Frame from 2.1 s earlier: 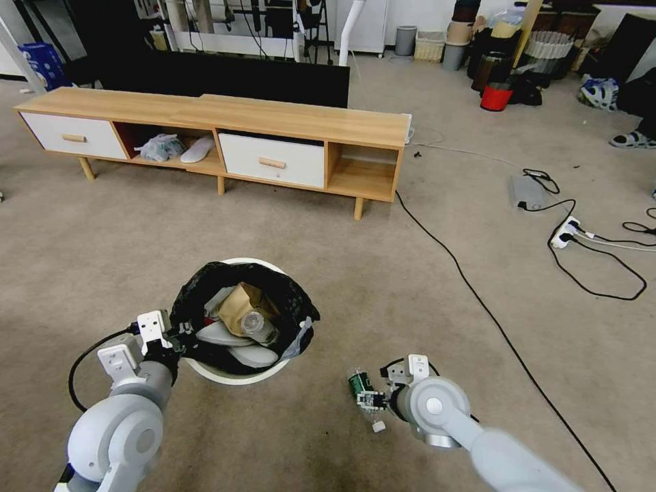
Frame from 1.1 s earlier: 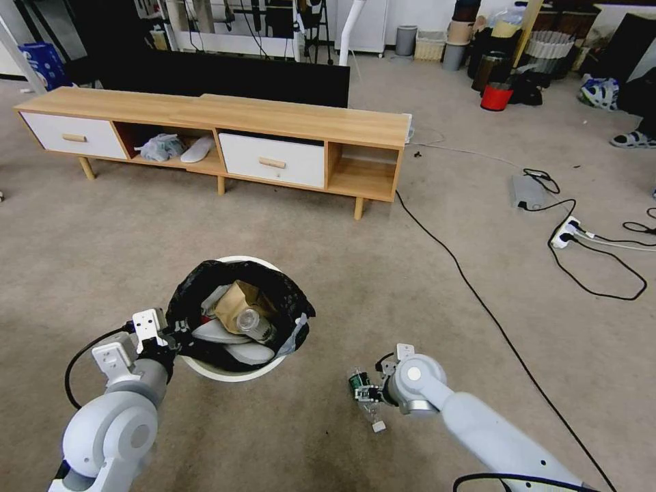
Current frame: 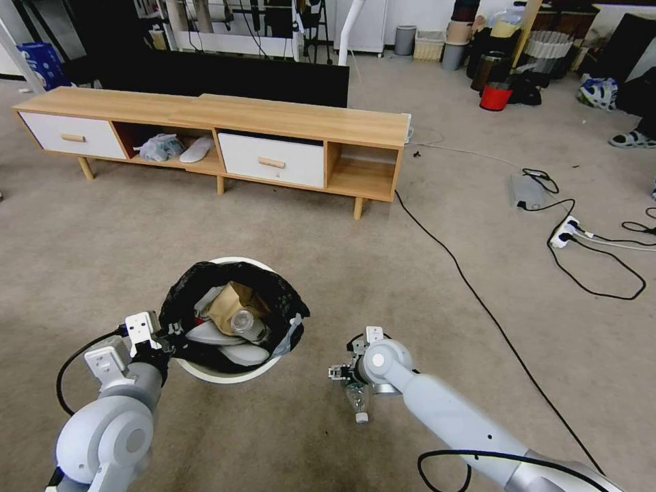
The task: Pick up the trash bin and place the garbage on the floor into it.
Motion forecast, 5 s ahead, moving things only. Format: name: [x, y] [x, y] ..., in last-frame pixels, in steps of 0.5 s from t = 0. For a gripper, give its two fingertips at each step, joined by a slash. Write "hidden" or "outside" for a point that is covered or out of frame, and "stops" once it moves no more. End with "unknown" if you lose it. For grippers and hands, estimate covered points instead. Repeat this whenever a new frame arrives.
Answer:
white trash bin with black liner: [234, 320] [236, 321] [233, 321] [233, 321] [235, 321] [240, 324] [253, 331] [270, 339] [280, 339] [286, 333] [308, 328]
clear plastic bottle with green label: [355, 391] [354, 393] [356, 394] [355, 394] [356, 393] [369, 388] [389, 350] [409, 292] [406, 250] [386, 218] [352, 208]
robot's left gripper: [178, 316]/[179, 316] [181, 316]/[182, 316] [178, 317]/[179, 316] [178, 317]/[179, 317] [179, 317]/[179, 317] [186, 318]/[187, 318] [194, 324]/[195, 324] [221, 328]/[221, 328] [233, 329]/[234, 329] [236, 319]/[237, 319] [261, 310]/[262, 310]
robot's right gripper: [366, 377]/[332, 375] [377, 377]/[343, 374] [370, 376]/[336, 373] [365, 377]/[337, 375] [359, 377]/[349, 376] [369, 374]/[362, 373] [389, 336]/[382, 335] [414, 262]/[407, 264] [409, 222]/[400, 225] [385, 202]/[376, 206] [348, 180]/[339, 184]

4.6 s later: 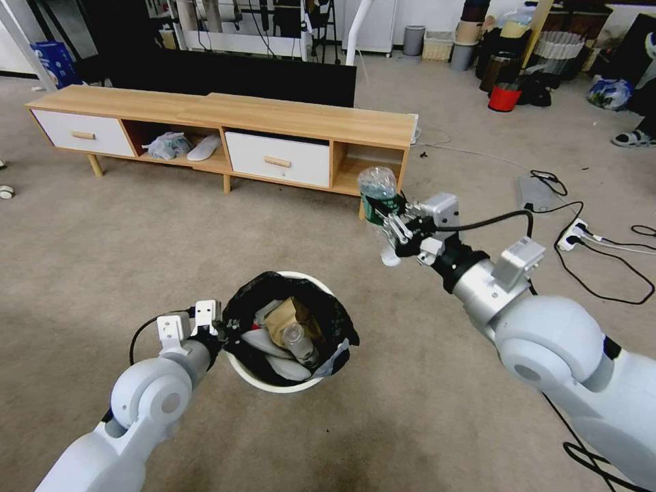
white trash bin with black liner: [287, 332] [313, 327] [313, 317] [308, 307] [305, 304] [306, 307] [309, 312] [307, 312] stops
clear plastic bottle with green label: [382, 212] [344, 207] [328, 236] [317, 273] [326, 291] [330, 295] [320, 287] [315, 287] [316, 292] [310, 290] [306, 288]
robot's left gripper: [240, 315]/[241, 315] [266, 309]/[266, 309] [275, 301]/[276, 301] [265, 289]/[265, 289] [258, 283]/[258, 283] [262, 287]/[262, 287] [264, 293]/[264, 293] [262, 292]/[262, 292] stops
robot's right gripper: [379, 193]/[371, 197] [340, 183]/[332, 188] [308, 225]/[300, 230] [308, 260]/[301, 266] [329, 284]/[322, 290] [325, 279]/[319, 285] [313, 267]/[306, 272] [312, 272]/[305, 278] [312, 278]/[306, 284] [302, 272]/[295, 278] [303, 274]/[297, 280]

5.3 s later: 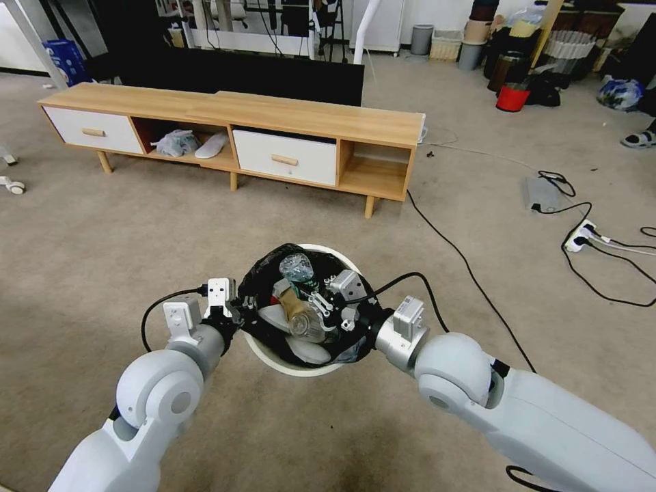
white trash bin with black liner: [303, 310] [303, 311] [302, 313] [299, 314] [299, 320] [299, 323] [297, 325] [295, 327] [293, 329] stops
clear plastic bottle with green label: [306, 289] [304, 291] [302, 293] [322, 301] [330, 310] [329, 313] [326, 315] stops
robot's left gripper: [257, 290]/[257, 290] [257, 291]/[257, 291] [256, 293]/[257, 293] [253, 294]/[254, 294] [253, 303]/[253, 303] [253, 307]/[253, 307] [250, 310]/[251, 310] [249, 314]/[250, 314] [244, 314]/[244, 314] [239, 313]/[239, 313] [237, 314]/[238, 314]
robot's right gripper: [303, 275]/[295, 282] [312, 267]/[287, 289] [313, 267]/[286, 292] [312, 266]/[284, 291] [312, 265]/[285, 291] [313, 263]/[285, 288] [329, 244]/[298, 272] [373, 230]/[330, 263] [421, 209]/[373, 239] [463, 195]/[408, 218] [504, 220]/[444, 241]

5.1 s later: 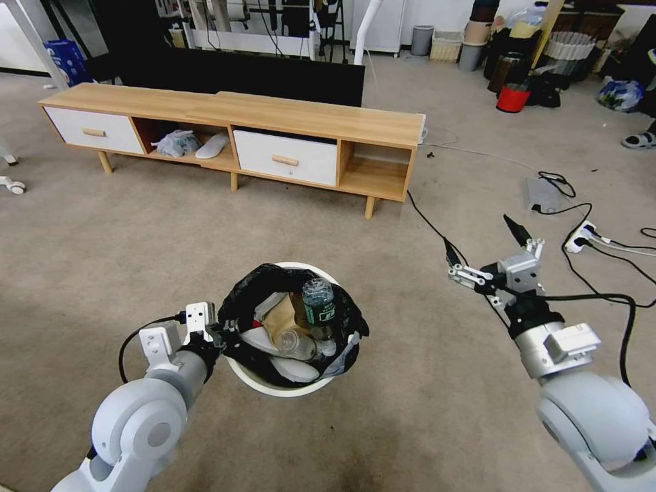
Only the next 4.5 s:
robot's right gripper: [509, 223]/[449, 244] [541, 243]/[474, 260] [551, 263]/[482, 275] [551, 266]/[482, 278] [550, 269]/[481, 280] [548, 270]/[480, 281] [543, 273]/[475, 284] [545, 273]/[477, 284] [542, 274]/[474, 285] [540, 275]/[473, 287]

